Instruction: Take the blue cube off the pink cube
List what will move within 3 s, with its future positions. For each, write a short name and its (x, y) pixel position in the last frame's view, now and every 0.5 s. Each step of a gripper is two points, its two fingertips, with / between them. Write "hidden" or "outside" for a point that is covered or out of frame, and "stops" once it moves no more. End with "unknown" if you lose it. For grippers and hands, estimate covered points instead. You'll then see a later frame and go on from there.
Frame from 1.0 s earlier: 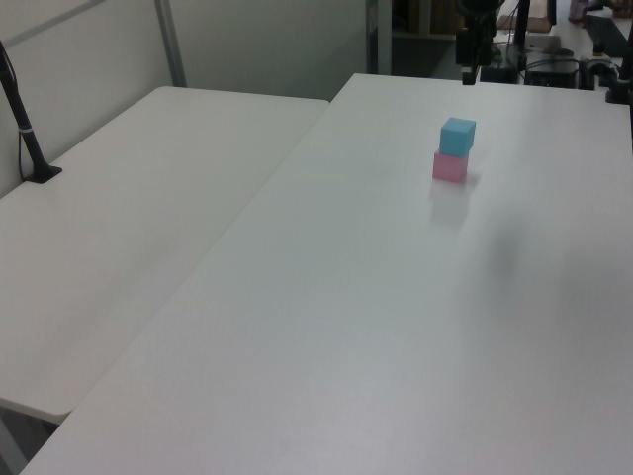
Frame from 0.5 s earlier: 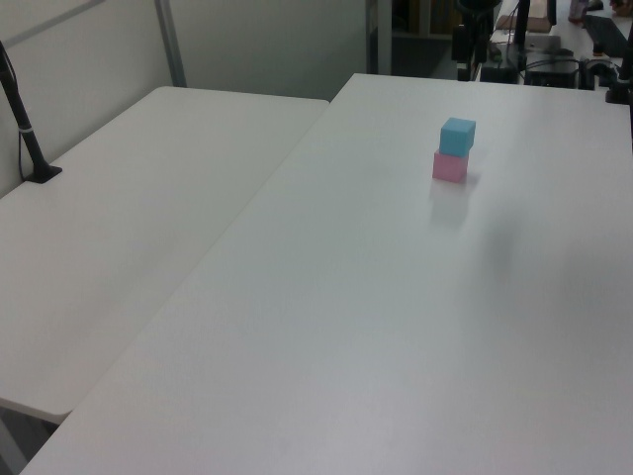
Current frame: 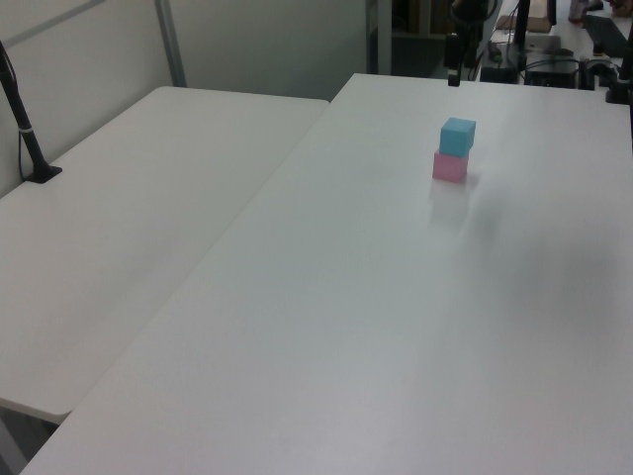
blue cube: (457, 138) (457, 138) (457, 134) (451, 122) (428, 120) (412, 132) (409, 134)
gripper: (469, 68)/(455, 85) (466, 97)/(455, 116) (461, 129)/(454, 145) (458, 103)/(451, 114) (432, 114)/(425, 126) (416, 124)/(409, 138) (416, 115)/(405, 135)

